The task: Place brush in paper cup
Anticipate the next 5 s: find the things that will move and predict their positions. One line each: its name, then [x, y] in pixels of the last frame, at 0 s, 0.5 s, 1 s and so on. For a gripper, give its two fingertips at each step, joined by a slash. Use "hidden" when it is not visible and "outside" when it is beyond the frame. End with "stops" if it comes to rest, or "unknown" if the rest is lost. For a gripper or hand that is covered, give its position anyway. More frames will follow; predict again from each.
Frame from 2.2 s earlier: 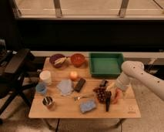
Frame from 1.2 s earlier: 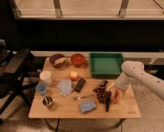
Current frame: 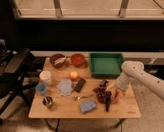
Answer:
black-handled brush: [107, 95] [107, 95] [107, 95] [107, 95] [107, 95] [107, 95] [108, 96] [110, 96] [111, 97] [111, 94] [110, 91]
bunch of dark grapes: [101, 94] [101, 94] [101, 94] [101, 94] [101, 94] [101, 94] [102, 94] [102, 94] [104, 95] [102, 93] [100, 90]
robot's right gripper: [109, 91]/[125, 99] [107, 91]/[123, 99] [104, 88]/[120, 96] [100, 83]/[116, 89] [99, 81]/[114, 87] [100, 82]/[115, 89] [102, 85]/[116, 92] [102, 87]/[117, 94] [106, 89]/[116, 94] [111, 91]/[113, 92] [111, 90]/[112, 91]

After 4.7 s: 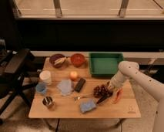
black-handled brush: [111, 92] [110, 89] [108, 83] [108, 82] [100, 77] [90, 75] [84, 71] [75, 66] [69, 65] [65, 66] [61, 70]
bunch of dark grapes: [101, 91] [100, 90] [102, 88] stops
robot's right gripper: [111, 91]/[112, 92] [110, 88]/[111, 88] [109, 79]/[110, 80] [109, 79]/[110, 80] [103, 74]/[104, 74] [90, 71]/[91, 71] [90, 70]/[90, 70] [78, 63]/[78, 63] [70, 61]/[70, 61] [67, 63]/[67, 62] [62, 67]/[63, 66]

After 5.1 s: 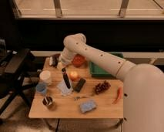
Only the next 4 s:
black-handled brush: [60, 70] [60, 72] [57, 72] [55, 75] [54, 78] [53, 80] [53, 80] [54, 80] [55, 80]
white paper cup: [46, 78] [46, 78] [46, 78] [46, 78] [46, 78] [45, 78] [43, 77] [39, 76] [39, 76]
robot's right gripper: [62, 68]/[62, 67] [62, 70]/[62, 69] [59, 70]/[59, 69] [55, 72]/[56, 71] [54, 75]/[54, 74] [52, 78]/[55, 74] [50, 82]/[58, 71] [51, 82]/[59, 71] [55, 81]/[64, 70]

